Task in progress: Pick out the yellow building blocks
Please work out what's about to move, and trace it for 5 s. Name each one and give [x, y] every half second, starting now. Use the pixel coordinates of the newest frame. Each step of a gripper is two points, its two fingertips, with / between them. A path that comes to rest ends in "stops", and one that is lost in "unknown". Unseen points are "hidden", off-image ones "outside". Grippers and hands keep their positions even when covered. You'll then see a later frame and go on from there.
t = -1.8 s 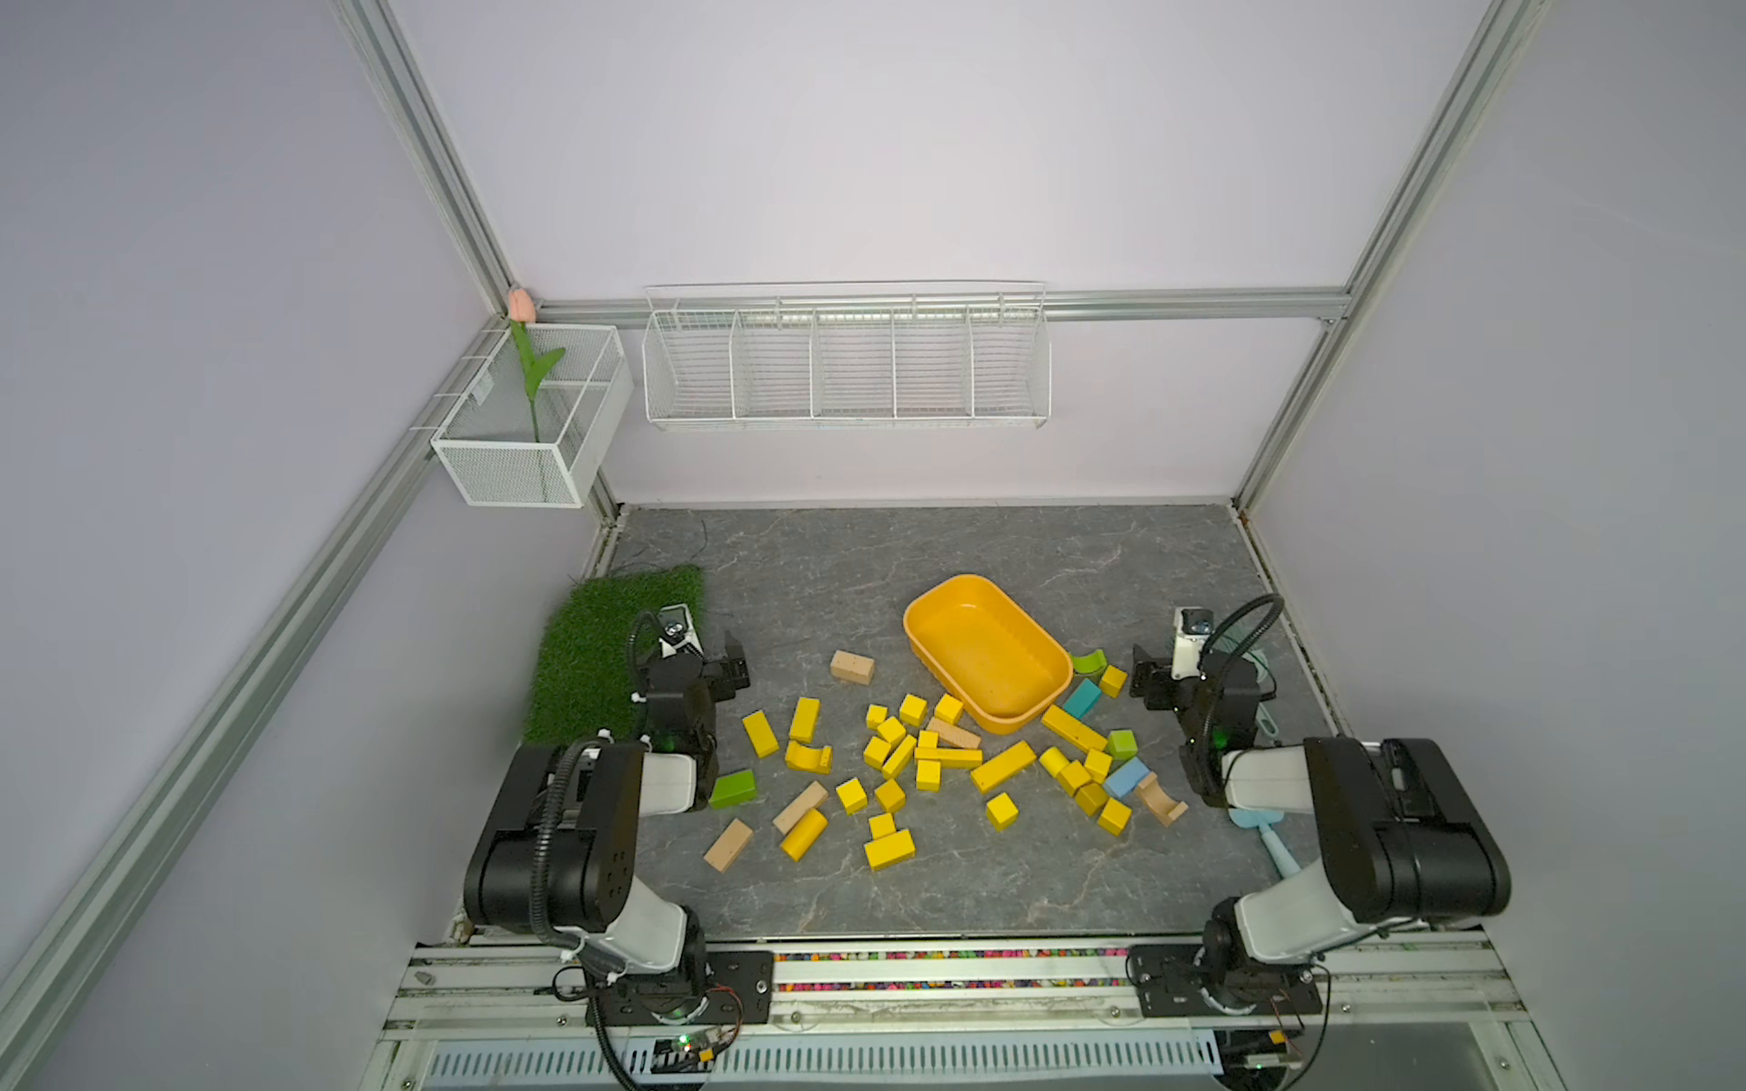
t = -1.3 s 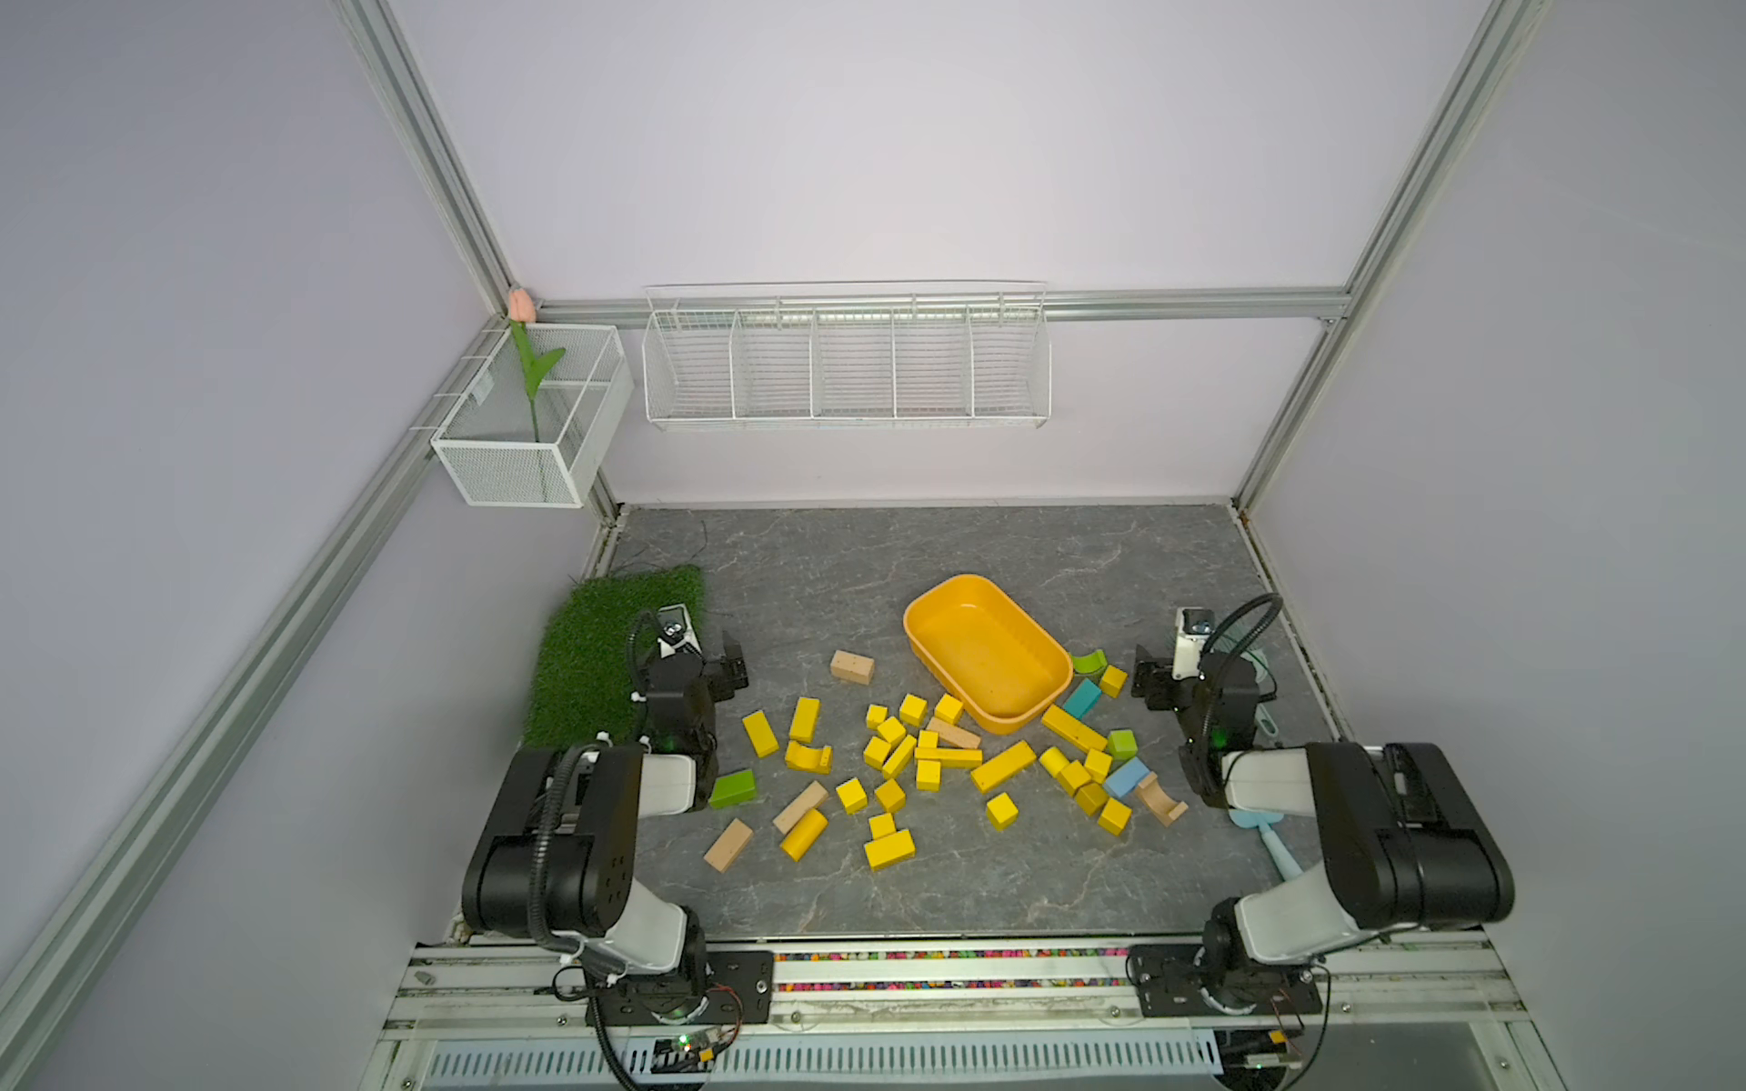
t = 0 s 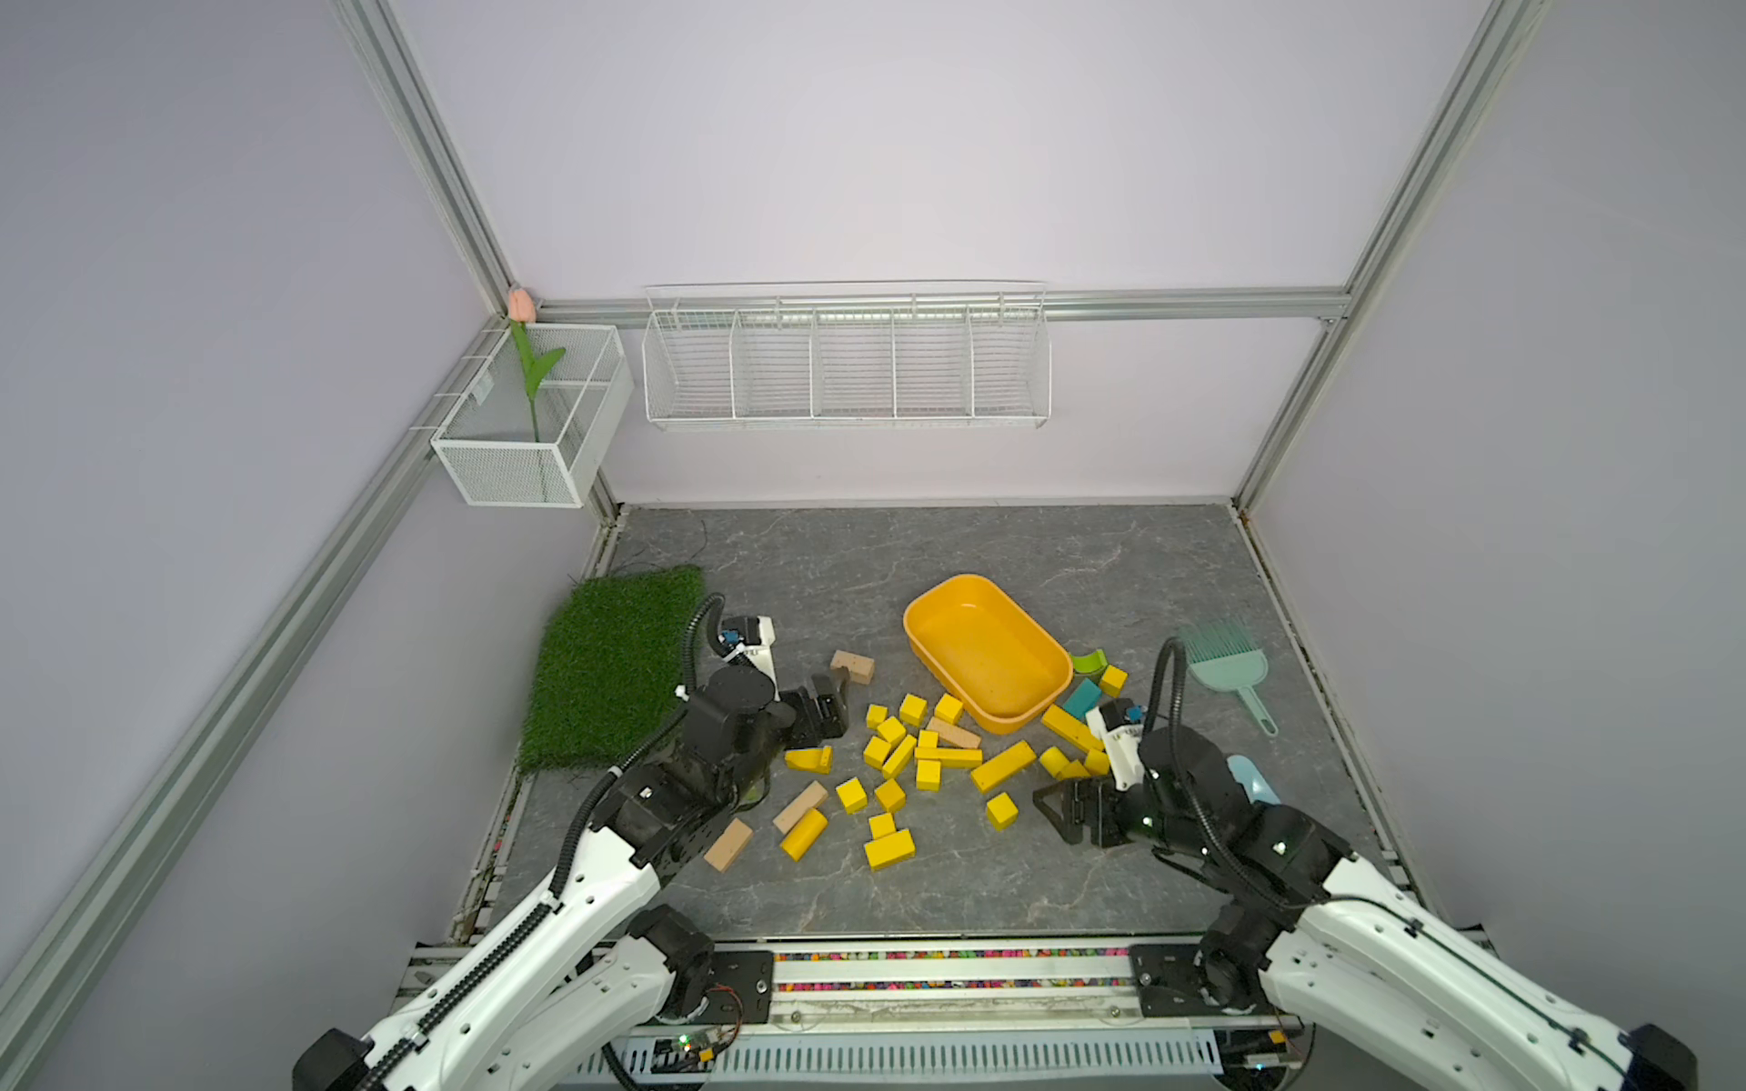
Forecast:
yellow arch block: [808, 758] [808, 758] [808, 758] [808, 758] [808, 758] [816, 755] [824, 751] [833, 751] [844, 752] stops
robot's left gripper: [775, 684]/[845, 674] [752, 737]/[820, 717] [755, 765]/[821, 740] [754, 766]/[818, 737] [781, 771]/[838, 747] [801, 751]/[852, 742] [805, 747]/[844, 747] [798, 744]/[855, 744] [813, 734]/[871, 737] [813, 736]/[872, 746] [817, 746]/[873, 759]

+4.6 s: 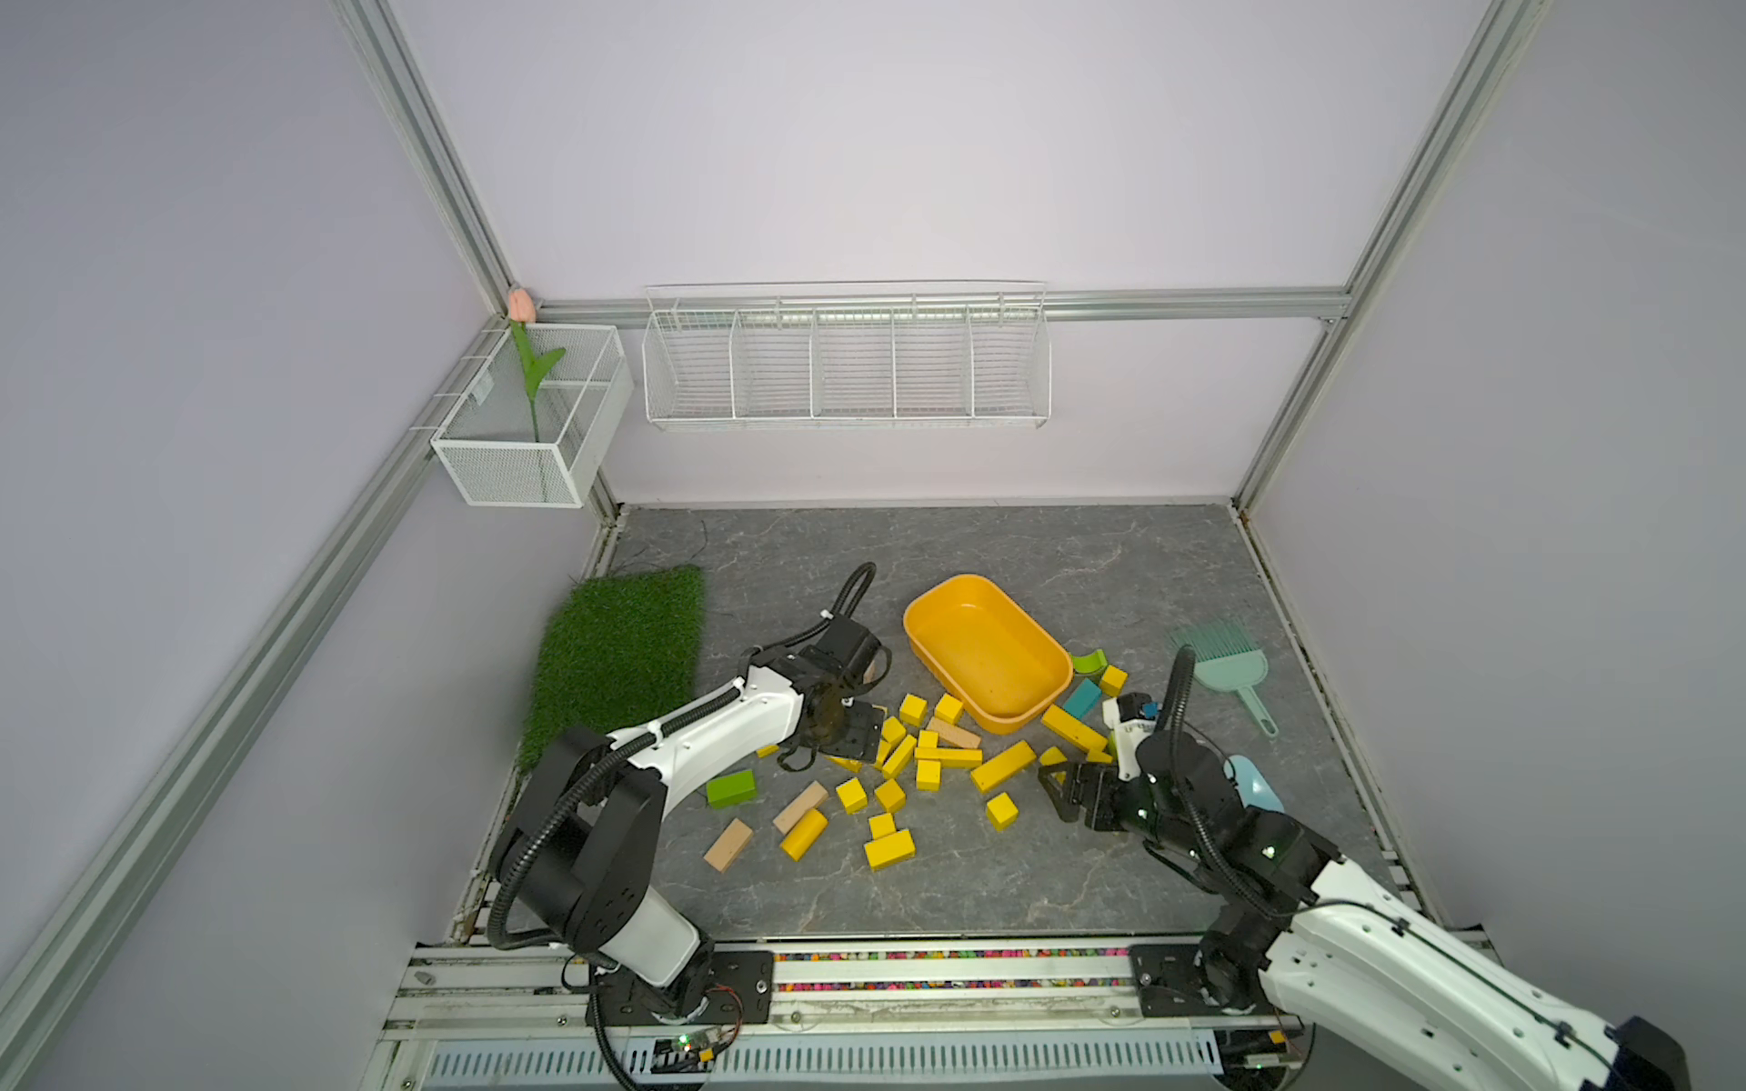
yellow arch block: [843, 756] [848, 753] [848, 753] [848, 751] [850, 746] [850, 741] [844, 735] [859, 698] hidden hidden [969, 614]
robot's left gripper: [812, 736]/[870, 746] [815, 747]/[871, 759] [814, 741]/[872, 752] [818, 730]/[876, 742] [808, 744]/[864, 755] [807, 747]/[862, 755] [818, 747]/[859, 753] [861, 672]/[902, 678] [948, 600]/[986, 606] [957, 616]/[994, 614] [963, 618]/[999, 613]

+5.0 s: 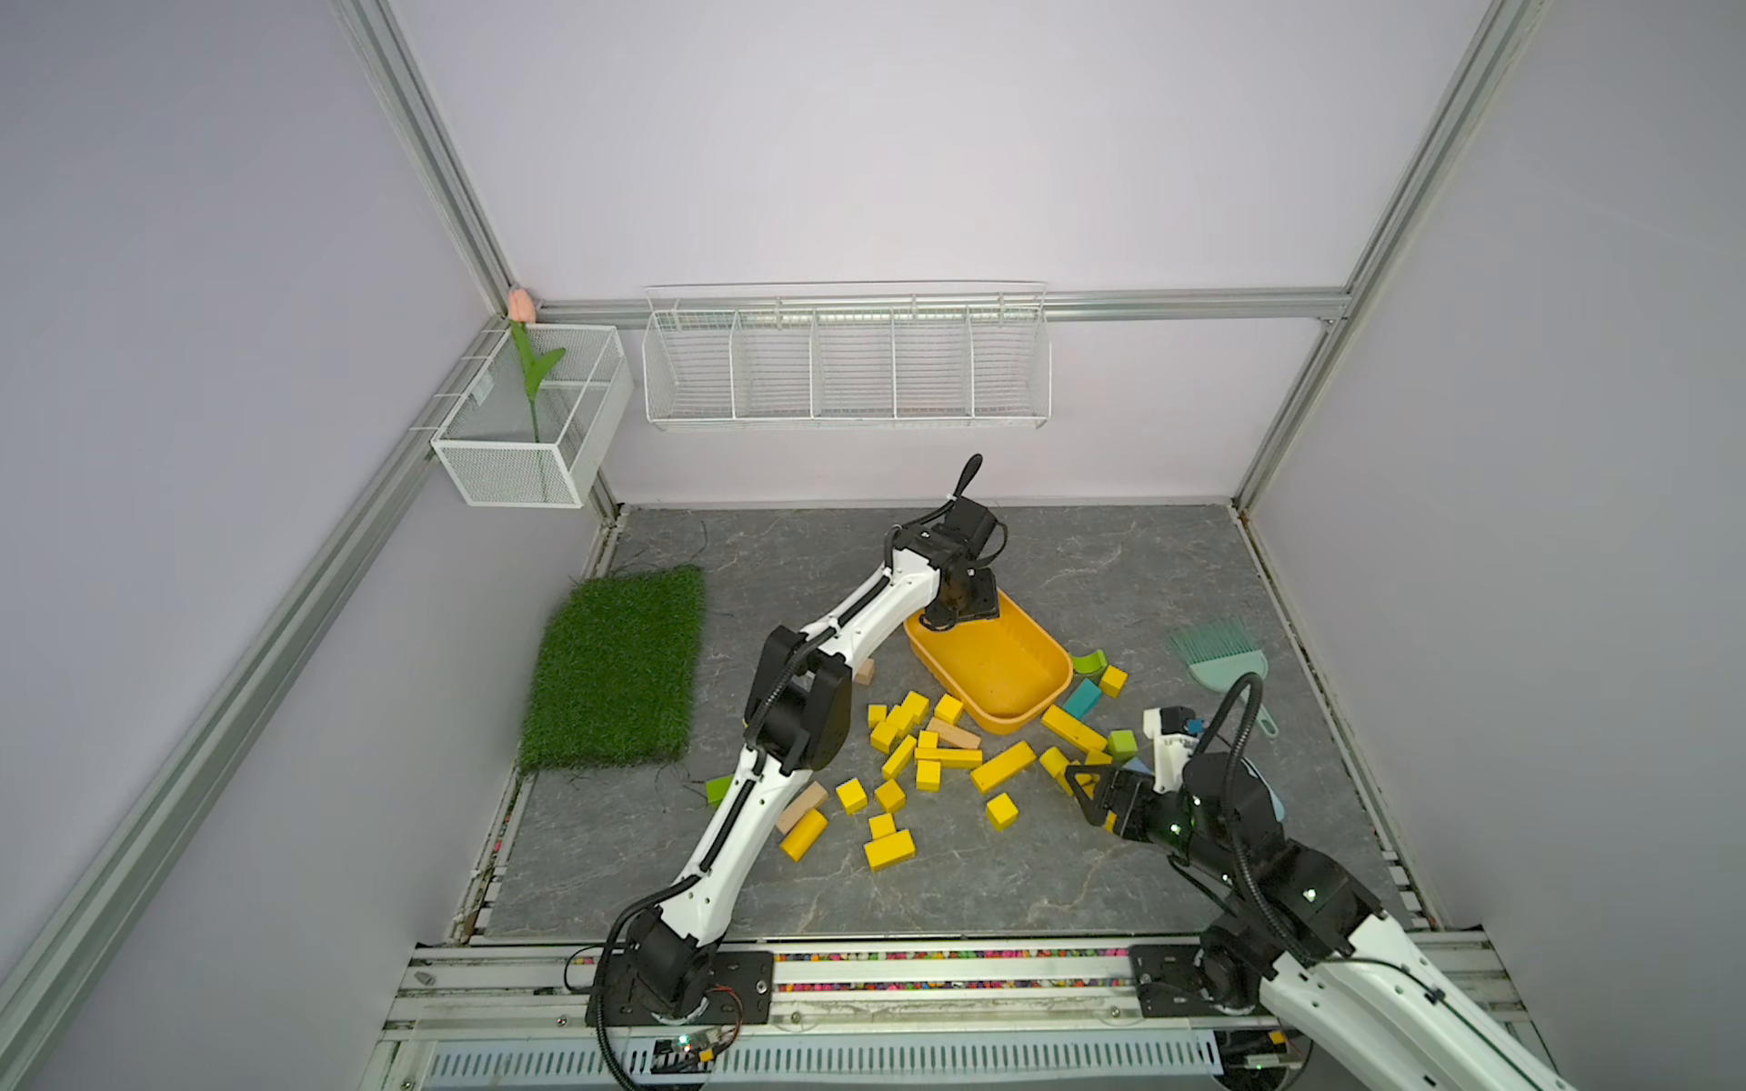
robot's left gripper: [963, 618]/[999, 613] [953, 606]/[1000, 601] [881, 639]/[936, 641] [834, 705]/[890, 711] [840, 697]/[893, 701] [820, 697]/[875, 700] [800, 697]/[853, 694] stops
robot's right gripper: [1068, 771]/[1112, 780] [1066, 775]/[1111, 785] [1062, 780]/[1110, 792] [1086, 778]/[1145, 804] [1112, 804]/[1155, 827] [1105, 806]/[1152, 829] [1097, 815]/[1139, 834] [1102, 810]/[1134, 825] [1107, 810]/[1128, 820] [1100, 793]/[1119, 802] [1056, 708]/[1076, 712]

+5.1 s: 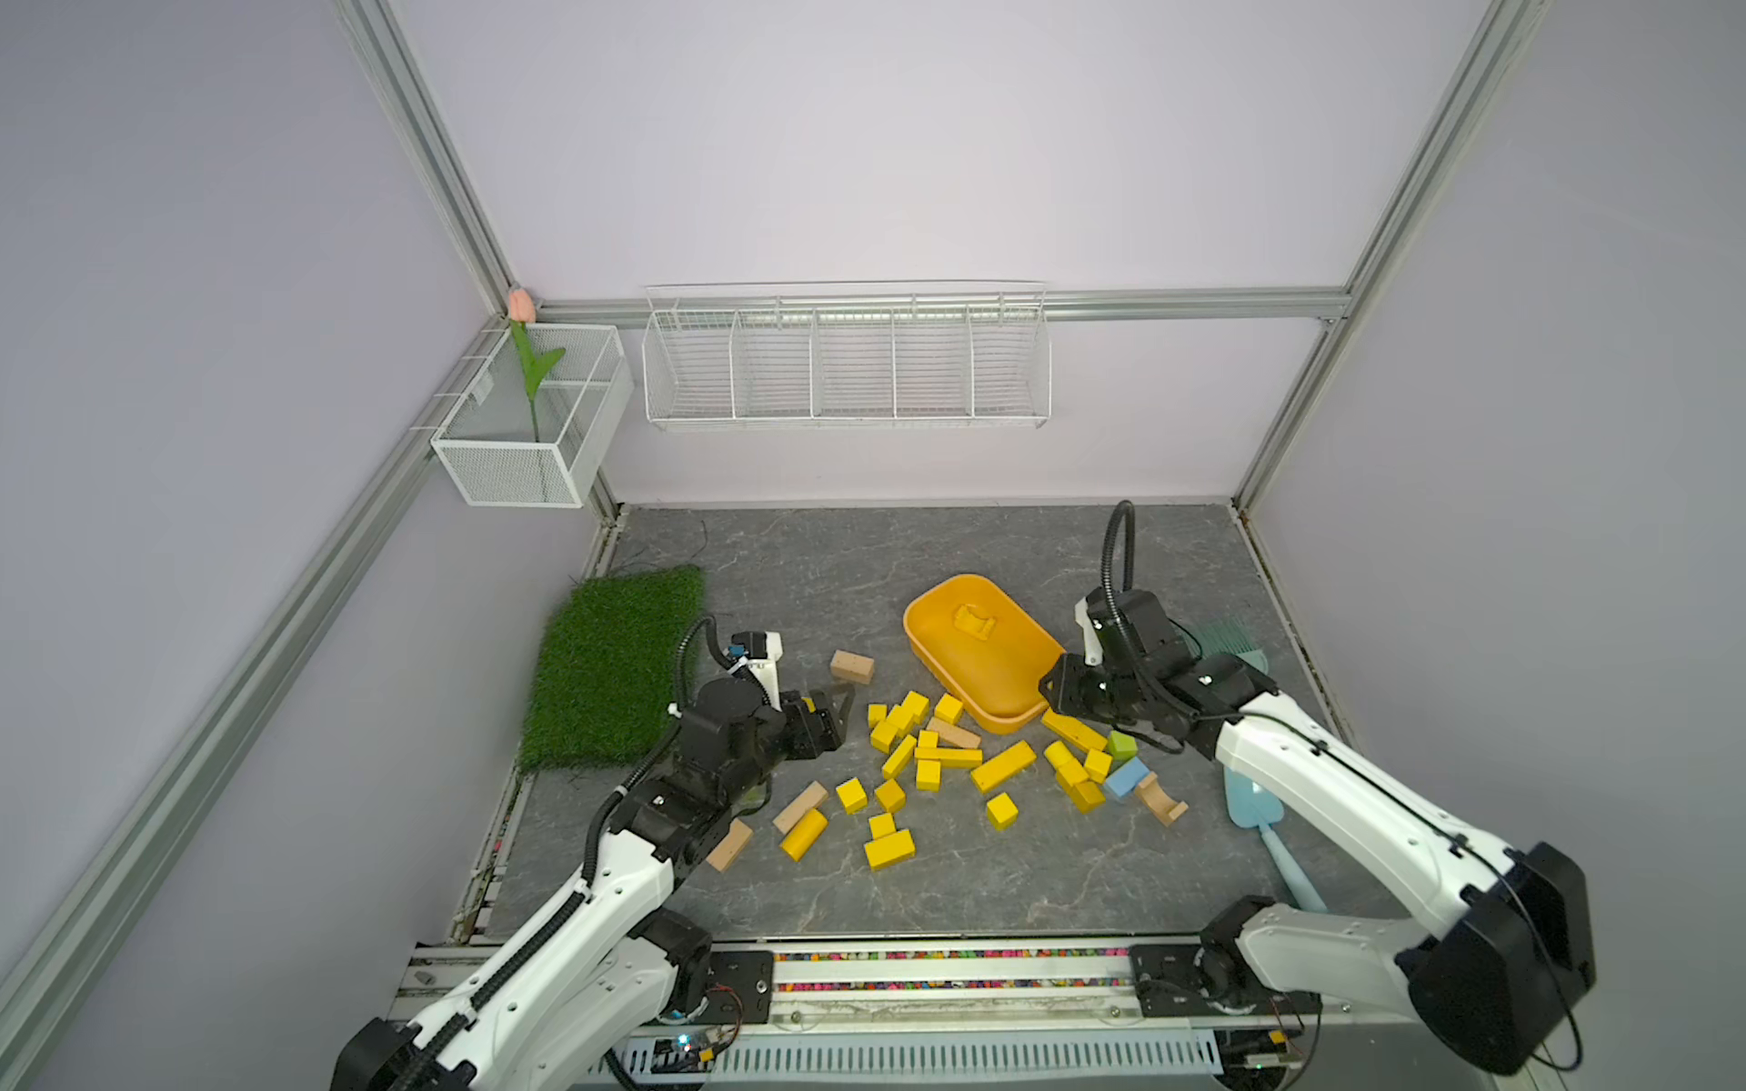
robot's left gripper: [798, 696]/[851, 689] [798, 694]/[850, 688] [798, 696]/[850, 690] [797, 694]/[849, 688] [797, 694]/[848, 687] [784, 700]/[833, 685] [744, 742]/[785, 706] [750, 737]/[794, 705] [752, 735]/[787, 711] [741, 746]/[776, 718] [743, 751]/[778, 722]
robot's right gripper: [1042, 686]/[1061, 690] [985, 645]/[1003, 648] [989, 628]/[1007, 631] [995, 630]/[1013, 635] [989, 620]/[1016, 627] [1031, 671]/[1060, 676] [1051, 756]/[1082, 760] stops

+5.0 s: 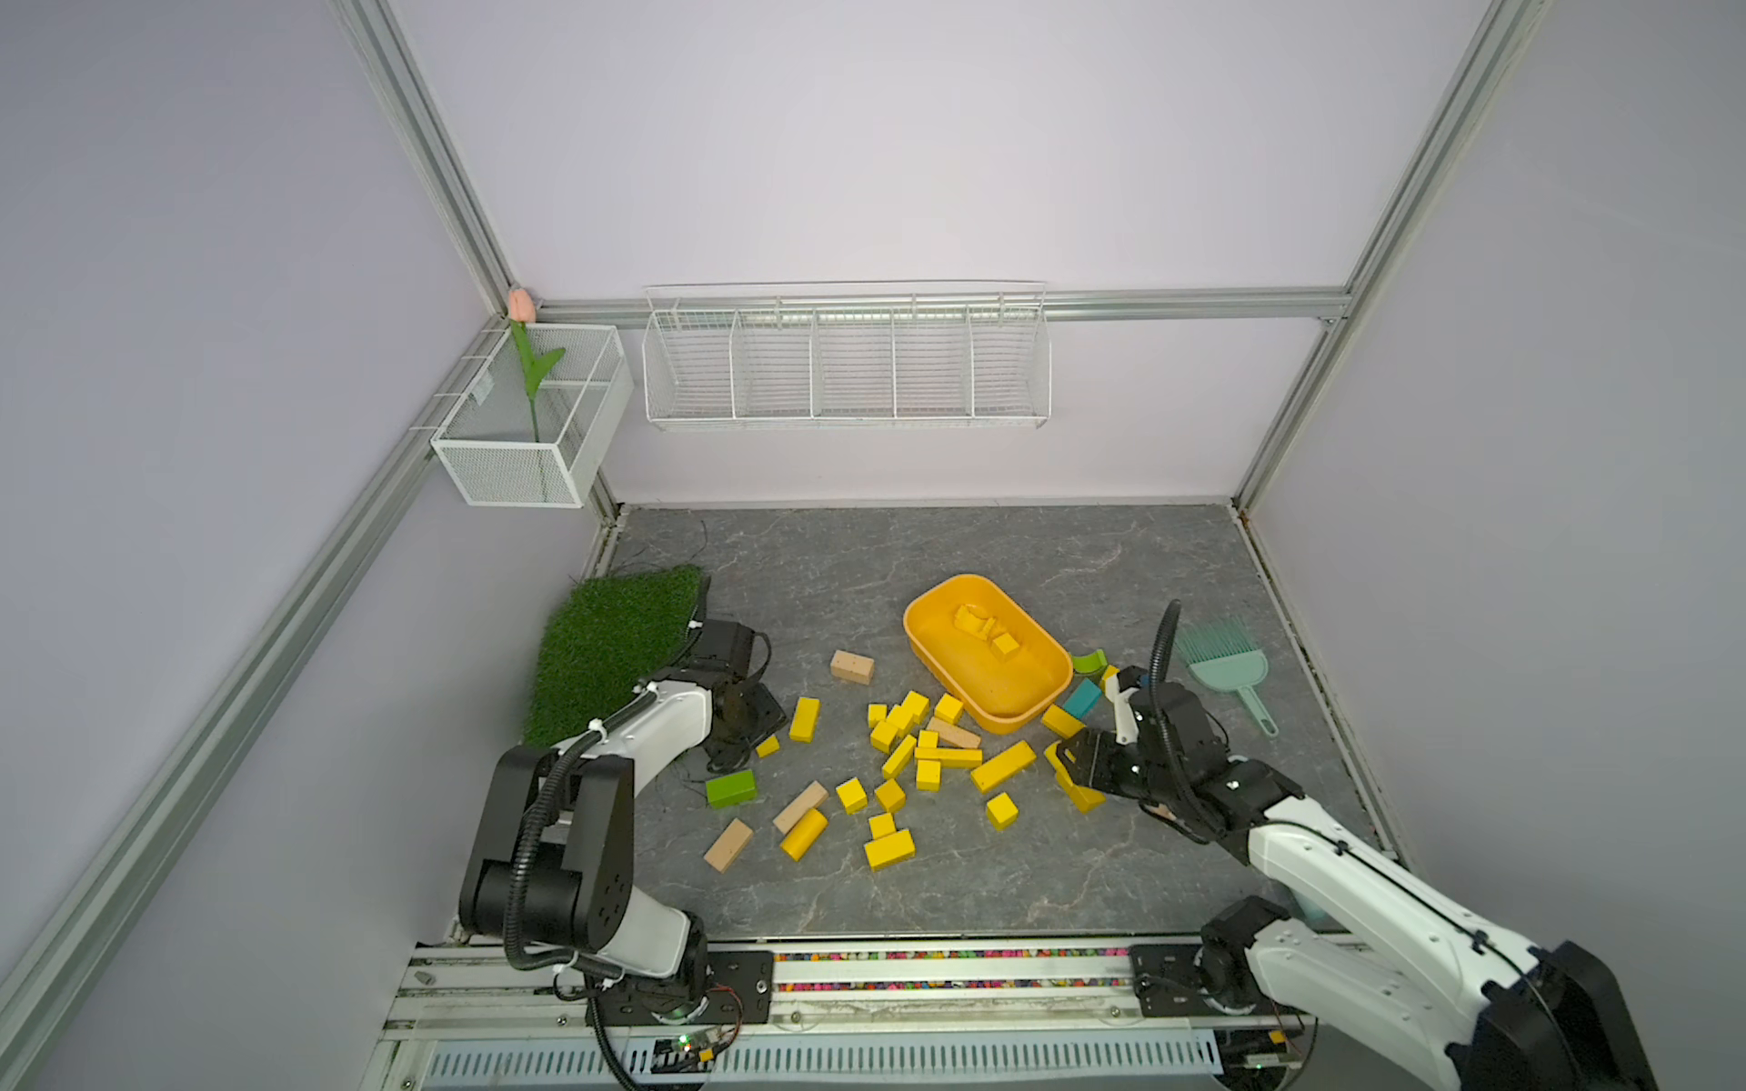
yellow rectangular block: [761, 734] [763, 731] [817, 702] [883, 666] [950, 629] [974, 632] stops
robot's left gripper: [743, 751]/[778, 722] [752, 737]/[783, 713] [762, 730]/[779, 717] [834, 648]/[853, 641] [946, 605]/[970, 602] [969, 619]/[994, 616] [954, 634]/[978, 632] [898, 666]/[927, 667] [830, 687]/[862, 686] [790, 705]/[822, 697] [792, 722]/[823, 713]

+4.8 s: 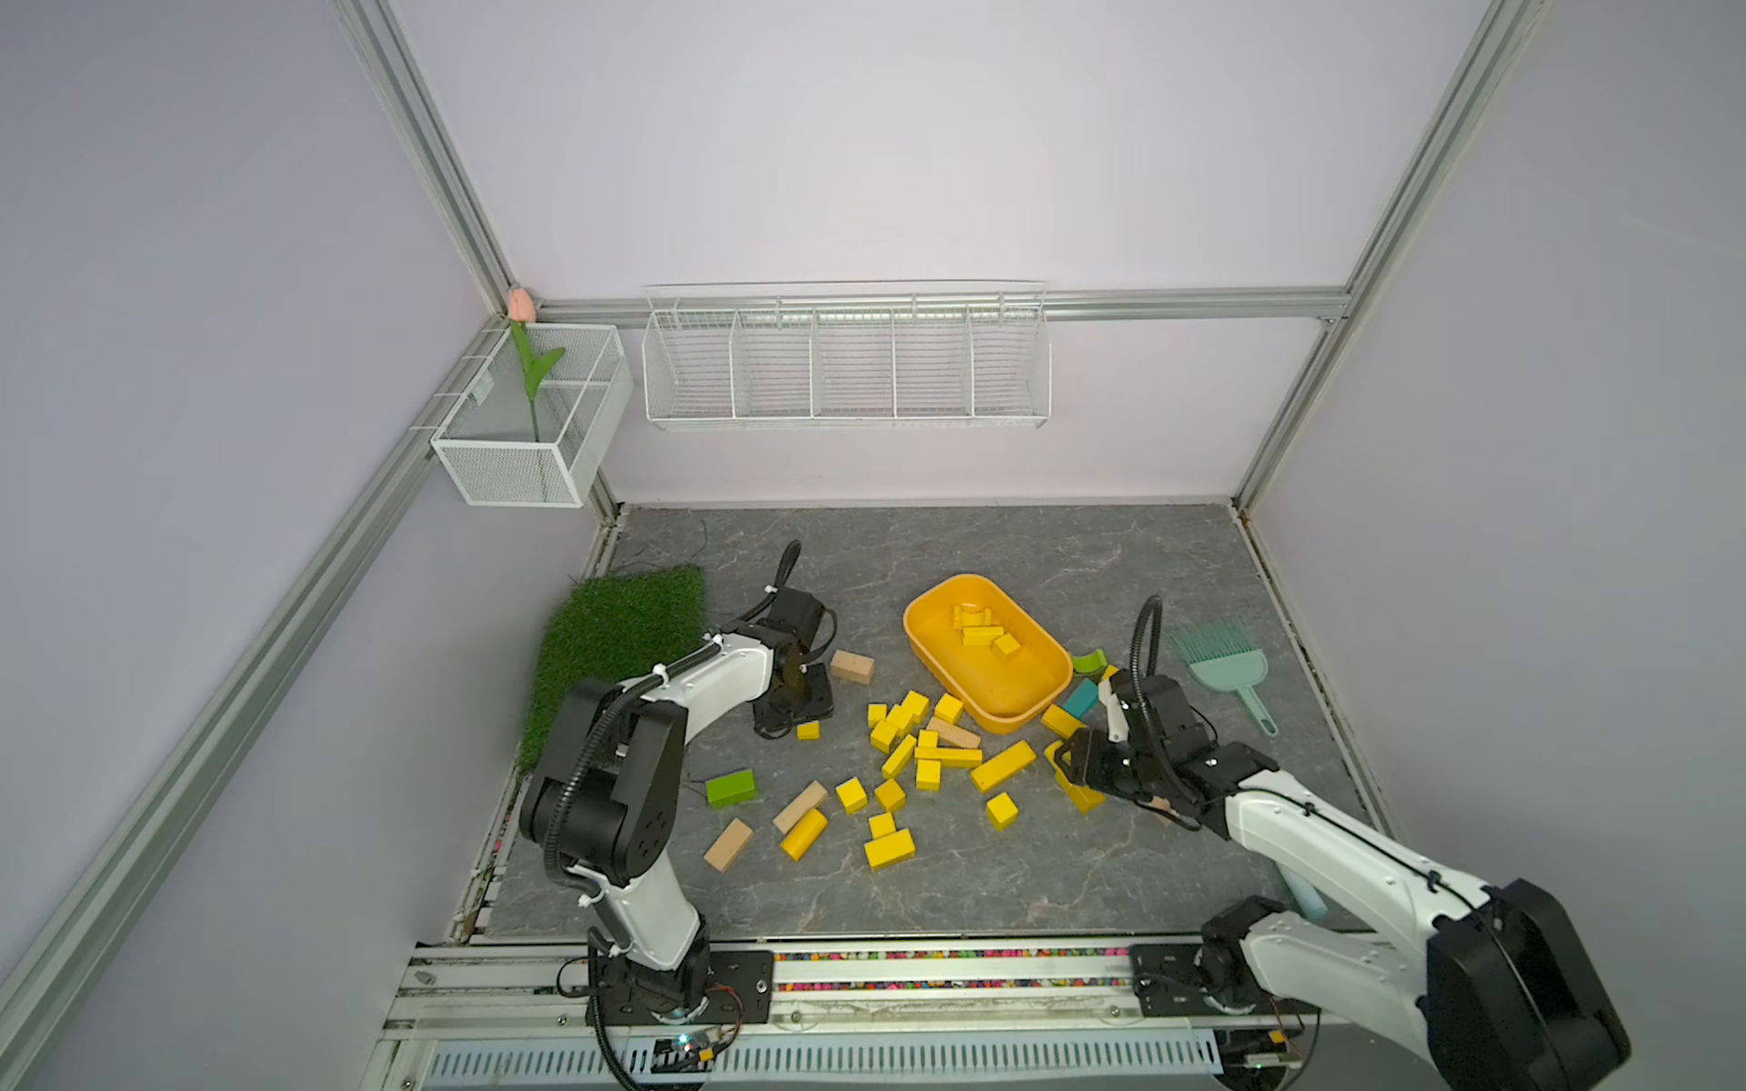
yellow rectangular block: [808, 717] [808, 717] [808, 717] [808, 717] [810, 704] [863, 631] [894, 618] [918, 624] [941, 630] [935, 644] [933, 646]
robot's left gripper: [792, 720]/[824, 712] [795, 721]/[824, 712] [800, 719]/[821, 713] [801, 718]/[821, 712] [800, 698]/[820, 692] [860, 608]/[881, 605] [912, 602]/[934, 600] [934, 613]/[956, 609] [938, 625]/[961, 619] [936, 624]/[960, 618] [887, 644]/[913, 641]

